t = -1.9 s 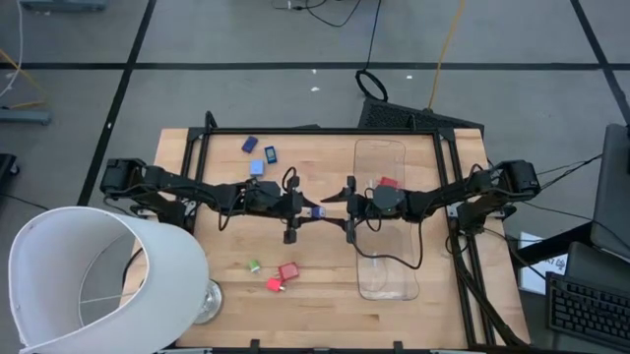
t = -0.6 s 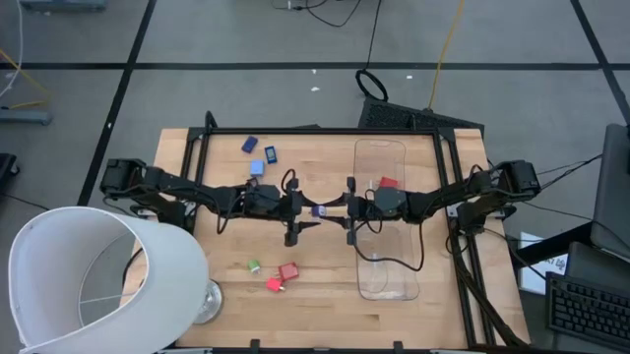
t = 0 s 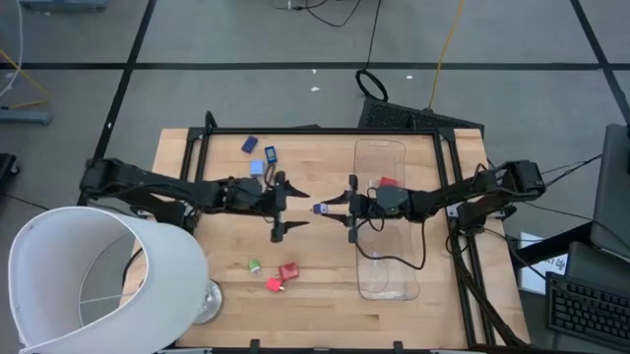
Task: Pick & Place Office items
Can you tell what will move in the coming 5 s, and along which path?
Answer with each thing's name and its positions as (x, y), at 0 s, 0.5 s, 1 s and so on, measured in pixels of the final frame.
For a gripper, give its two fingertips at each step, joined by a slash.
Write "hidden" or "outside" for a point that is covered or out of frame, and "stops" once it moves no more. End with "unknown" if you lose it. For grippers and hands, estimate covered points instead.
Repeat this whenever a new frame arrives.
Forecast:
small purple charger: (320, 208) (330, 204) (352, 190) (367, 177) (377, 168) (388, 163) (393, 164) (392, 164) (392, 164) (392, 164) (388, 168)
robot's left gripper: (309, 197)/(309, 222) (293, 195)/(291, 220) (292, 194)/(291, 220) (297, 191)/(298, 216) stops
robot's right gripper: (322, 212)/(322, 204) (332, 208)/(333, 200) (353, 193)/(355, 186) (366, 180)/(369, 174) (375, 169)/(379, 165) (386, 165)/(392, 161) (390, 165)/(396, 162) stops

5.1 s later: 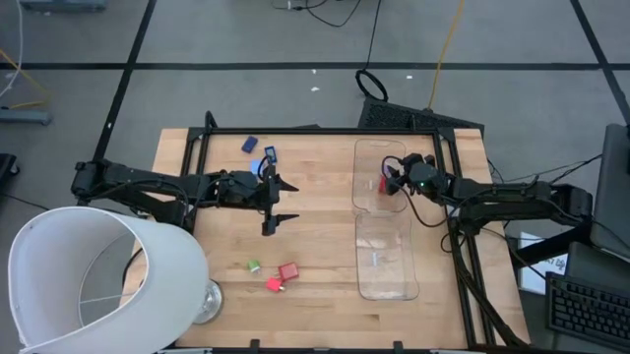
robot's left gripper: (299, 190)/(300, 215) (299, 190)/(299, 215) (299, 190)/(299, 215) (299, 190)/(299, 214) (298, 191)/(298, 215) (299, 188)/(303, 211) (286, 222)/(286, 243) (252, 250)/(253, 272) (252, 249)/(251, 270) (262, 242)/(260, 263) (263, 245)/(267, 265)
robot's right gripper: (388, 166)/(397, 161) (381, 166)/(390, 160) (367, 179)/(371, 171) (363, 198)/(363, 187) (384, 214)/(379, 200) (391, 249)/(384, 234) stops

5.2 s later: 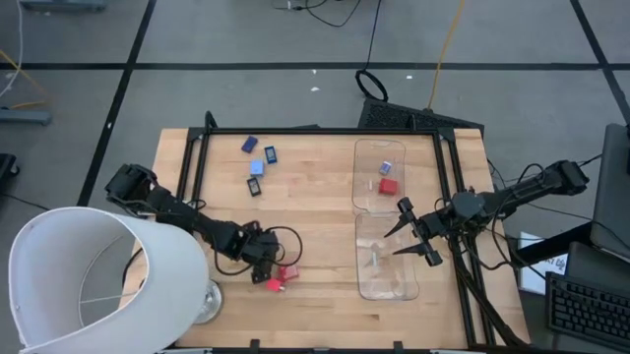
small green charger: hidden hidden hidden hidden (298, 209) (297, 198) (309, 200) (314, 197) (316, 196) stops
robot's left gripper: (267, 244)/(271, 264) (270, 245)/(271, 262) (276, 249)/(276, 256) (292, 232)/(292, 239) (302, 210)/(302, 217) (297, 193)/(297, 200) (311, 198)/(310, 206) (314, 192)/(313, 201) (318, 193)/(317, 201) (318, 194)/(317, 202) (323, 198)/(322, 206)
robot's right gripper: (393, 252)/(386, 237) (393, 252)/(386, 237) (393, 252)/(386, 237) (393, 252)/(386, 237) (393, 252)/(386, 237) (378, 228)/(377, 212) (360, 203)/(362, 190) (341, 203)/(344, 190) (328, 206)/(331, 190) (320, 207)/(324, 187) (320, 206)/(324, 187)

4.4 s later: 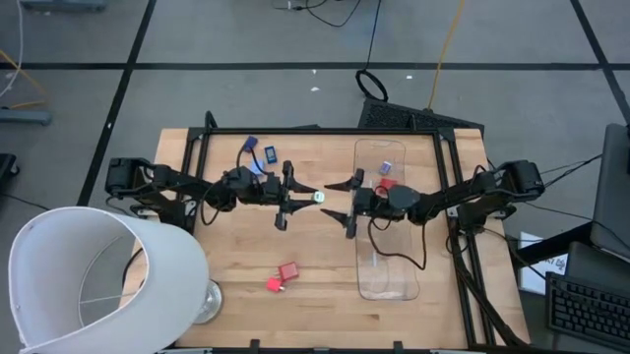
small green charger: (318, 197) (320, 198) (323, 200) (324, 200) (323, 200) (326, 198) (339, 192) (355, 183) (371, 174) (380, 173) (378, 176)
robot's left gripper: (318, 193)/(317, 201) (323, 198)/(322, 206) (323, 198)/(322, 206) (323, 198)/(322, 206) (323, 185)/(323, 206) (309, 184)/(309, 211) (272, 181)/(272, 205) (258, 183)/(260, 206) (253, 181)/(255, 203) stops
robot's right gripper: (320, 208)/(324, 187) (320, 207)/(324, 187) (320, 209)/(322, 193) (321, 205)/(322, 197) (321, 205)/(322, 197) (325, 203)/(326, 195) (335, 199)/(336, 191) (358, 185)/(360, 178) (368, 179)/(371, 174) (377, 179)/(381, 175) (376, 179)/(381, 175)

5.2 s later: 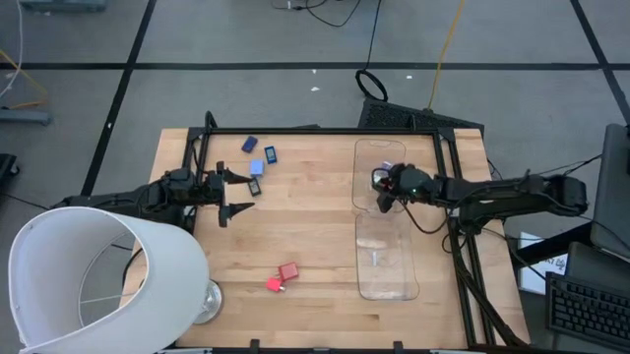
robot's left gripper: (253, 181)/(255, 203) (253, 181)/(255, 203) (253, 181)/(255, 203) (253, 181)/(255, 203) (253, 181)/(255, 203) (253, 181)/(255, 202) (253, 182)/(255, 202) (259, 186)/(262, 205) (261, 182)/(270, 198) (252, 170)/(267, 179) (248, 169)/(266, 174)
robot's right gripper: (373, 185)/(377, 181) (373, 186)/(378, 182) (372, 187)/(378, 181) (368, 183)/(373, 177) (356, 192)/(357, 184) (355, 207)/(354, 199) stops

